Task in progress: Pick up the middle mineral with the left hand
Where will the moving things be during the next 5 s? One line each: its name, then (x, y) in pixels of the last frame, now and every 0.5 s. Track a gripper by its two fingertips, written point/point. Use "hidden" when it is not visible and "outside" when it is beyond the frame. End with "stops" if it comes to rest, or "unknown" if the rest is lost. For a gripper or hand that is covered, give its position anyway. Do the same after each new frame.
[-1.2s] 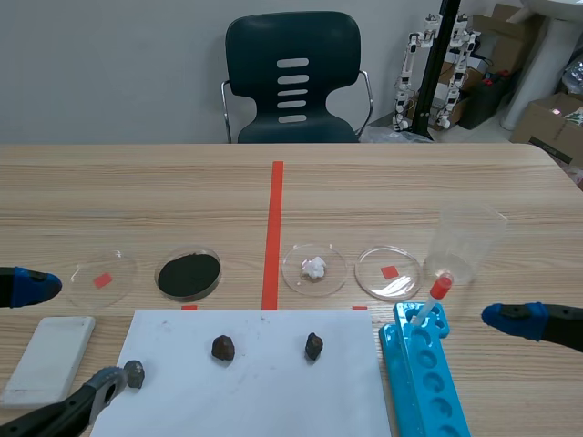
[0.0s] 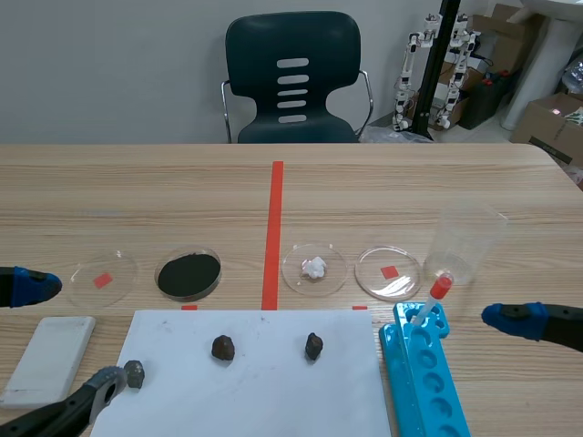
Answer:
robot's left gripper: (57, 293)/(111, 366) (57, 293)/(111, 366) (67, 276)/(121, 340) (108, 260)/(180, 276) (135, 283)/(208, 278) (158, 313)/(229, 307) (176, 339)/(247, 340) (192, 342)/(261, 344) (190, 347)/(259, 348) (203, 345)/(244, 346) (216, 347)/(233, 347)

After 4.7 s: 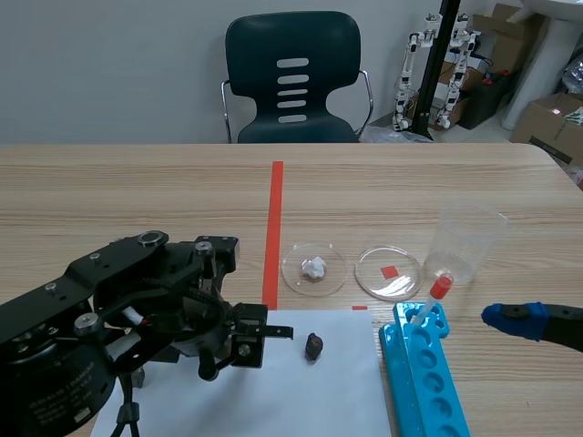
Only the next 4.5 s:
dark brown mineral: (223, 348) hidden hidden hidden (158, 240) (150, 283) (151, 296) stops
robot's left gripper: (207, 346)/(241, 346) (216, 347)/(233, 347) (209, 320)/(226, 320) (161, 245)/(178, 246) (144, 222)/(163, 230) (125, 265)/(144, 280) (144, 286)/(162, 306) stops

